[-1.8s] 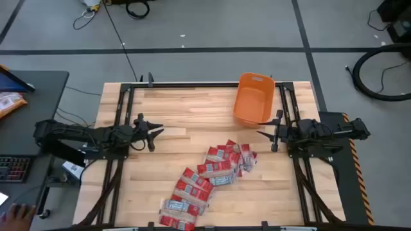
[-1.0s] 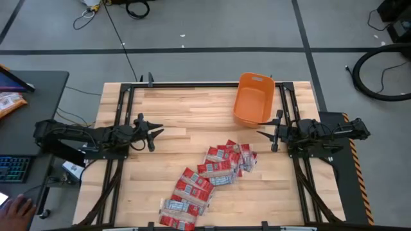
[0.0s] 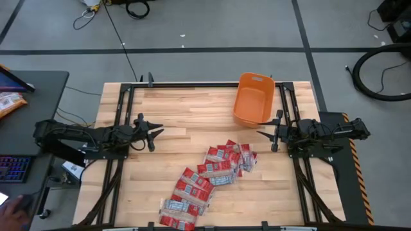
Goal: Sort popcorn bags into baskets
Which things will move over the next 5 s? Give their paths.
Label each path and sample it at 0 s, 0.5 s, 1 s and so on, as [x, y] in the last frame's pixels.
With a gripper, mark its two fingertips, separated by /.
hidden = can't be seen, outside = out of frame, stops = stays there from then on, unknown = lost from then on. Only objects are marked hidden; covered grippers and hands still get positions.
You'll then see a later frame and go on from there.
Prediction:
robot's left gripper: [163, 125]/[164, 129] [163, 125]/[164, 129] [163, 125]/[164, 129] [163, 125]/[164, 129] [163, 125]/[164, 129] [164, 123]/[165, 124] [162, 119]/[163, 119] [153, 108]/[151, 108] [146, 104]/[143, 106] [157, 105]/[156, 107] [171, 116]/[171, 117]
robot's right gripper: [256, 131]/[257, 124] [256, 131]/[257, 124] [256, 131]/[257, 124] [256, 131]/[257, 124] [256, 131]/[257, 124] [259, 120]/[261, 113] [282, 99]/[281, 95] [287, 93]/[285, 91] [285, 95]/[282, 94] [255, 109]/[255, 106] [241, 128]/[243, 123]

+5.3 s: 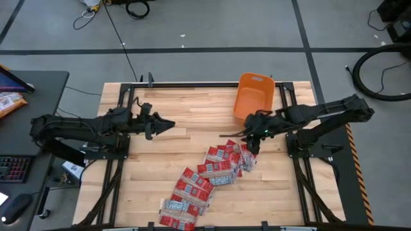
red popcorn bag: [222, 160] [222, 160] [222, 160] [222, 160] [222, 160] [223, 160] [223, 160] [224, 162] [226, 165] stops
red popcorn bag: [179, 216] [179, 216] [179, 216] [179, 216] [180, 213] [183, 207] [186, 201] [188, 187] [189, 171] [189, 161] [189, 161]
red popcorn bag: [191, 196] [191, 196] [191, 196] [191, 196] [192, 194] [195, 191] [198, 188] [200, 191] [201, 197] stops
red popcorn bag: [195, 184] [195, 184] [195, 184] [195, 184] [196, 183] [199, 181] [202, 179] [205, 184] [208, 190] [210, 194] [210, 194]
red popcorn bag: [217, 174] [217, 174] [217, 174] [217, 174] [217, 174] [218, 173] [219, 173] [223, 183] [229, 196] [232, 203] [232, 203]
robot's left gripper: [175, 123]/[175, 124] [176, 123]/[175, 125] [168, 168]/[167, 169] [161, 199]/[161, 202] [170, 206]/[170, 209] [173, 211]/[173, 214] [178, 192]/[177, 195] [183, 170]/[183, 173] [192, 156]/[193, 158] [193, 161]/[193, 164] [187, 171]/[187, 174]
robot's right gripper: [241, 141]/[243, 136] [235, 157]/[237, 149] [239, 157]/[239, 149] [238, 152]/[240, 143] [239, 152]/[241, 143] [239, 150]/[240, 142] [239, 152]/[241, 144] [241, 157]/[243, 150] [238, 153]/[241, 145] [239, 155]/[242, 147] [238, 146]/[240, 139]

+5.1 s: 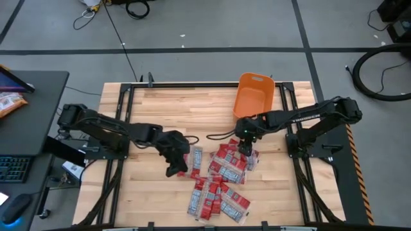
red popcorn bag: [230, 158] [230, 158] [230, 158] [231, 147] [231, 129] [242, 114] [253, 99] [265, 84] [260, 90] [257, 95] [255, 98]
robot's left gripper: [188, 169]/[187, 171] [186, 157]/[186, 159] [185, 156]/[185, 158] [190, 151]/[190, 153] [194, 147]/[194, 150] [197, 145]/[197, 147] [197, 144]/[197, 146] [197, 141]/[197, 144] stops
robot's right gripper: [238, 147]/[240, 140] [238, 152]/[239, 146] [238, 148]/[238, 148] [242, 142]/[242, 141] [243, 124]/[243, 124] [250, 99]/[250, 99] [266, 82]/[266, 82] [268, 89]/[268, 89] [263, 91]/[263, 91] [262, 92]/[262, 93] [256, 95]/[258, 97]

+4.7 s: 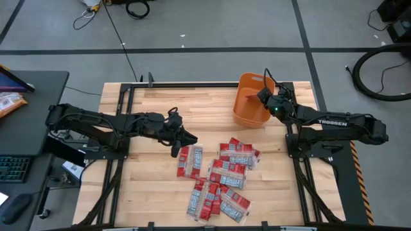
red popcorn bag: [256, 97] [255, 98] [249, 105] stops
robot's left gripper: [198, 138]/[198, 141] [198, 138]/[198, 141] [198, 139]/[198, 141] [198, 135]/[198, 137] [196, 136]/[197, 138] [194, 149]/[193, 151] [183, 149]/[183, 152] [177, 151]/[176, 154] stops
robot's right gripper: [260, 93]/[261, 94] [257, 94]/[259, 96] [256, 92]/[257, 94] [241, 128]/[242, 127] [238, 158]/[238, 156] [236, 177]/[237, 174] [237, 185]/[237, 181] [234, 192]/[234, 185] [228, 190]/[228, 177] [230, 187]/[230, 176] [233, 185]/[233, 175]

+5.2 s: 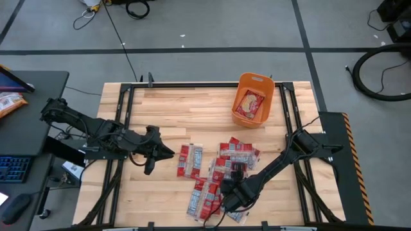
red popcorn bag: [229, 172] [229, 172] [227, 167] [228, 144] [237, 116] [244, 105] [250, 97] [253, 95] [248, 100] [245, 103] [245, 104]
robot's left gripper: [175, 153]/[174, 156] [175, 153]/[174, 156] [175, 152]/[175, 155] [175, 151]/[175, 154] [175, 151]/[175, 154] [176, 140]/[176, 142] [173, 124]/[175, 126] [173, 114]/[175, 116] [175, 115]/[176, 118] stops
robot's right gripper: [233, 183]/[233, 177] [235, 181]/[235, 180] [232, 170]/[232, 170] [231, 150]/[231, 150] [240, 124]/[240, 124] [253, 108]/[253, 108] [250, 99]/[250, 99] [250, 93]/[250, 93] [245, 96]/[245, 96] [248, 100]/[251, 101] [247, 98]/[251, 97]

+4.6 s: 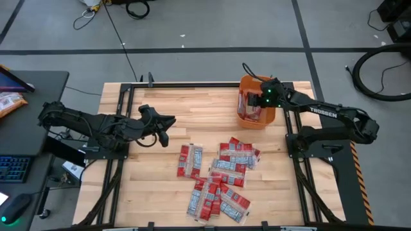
robot's left gripper: [175, 117]/[177, 119] [175, 117]/[177, 119] [175, 117]/[177, 119] [175, 117]/[177, 119] [175, 117]/[176, 119] [175, 117]/[176, 119] [175, 117]/[176, 119] [177, 135]/[178, 137] [178, 136]/[178, 139] [177, 139]/[177, 142] [177, 134]/[178, 137]
robot's right gripper: [249, 100]/[252, 100] [246, 99]/[249, 98] [232, 99]/[235, 96] [239, 103]/[242, 99] [260, 107]/[263, 103] [238, 110]/[240, 106] [228, 138]/[228, 134] [229, 146]/[229, 141] [230, 147]/[231, 142] [236, 148]/[239, 144] [234, 149]/[236, 144]

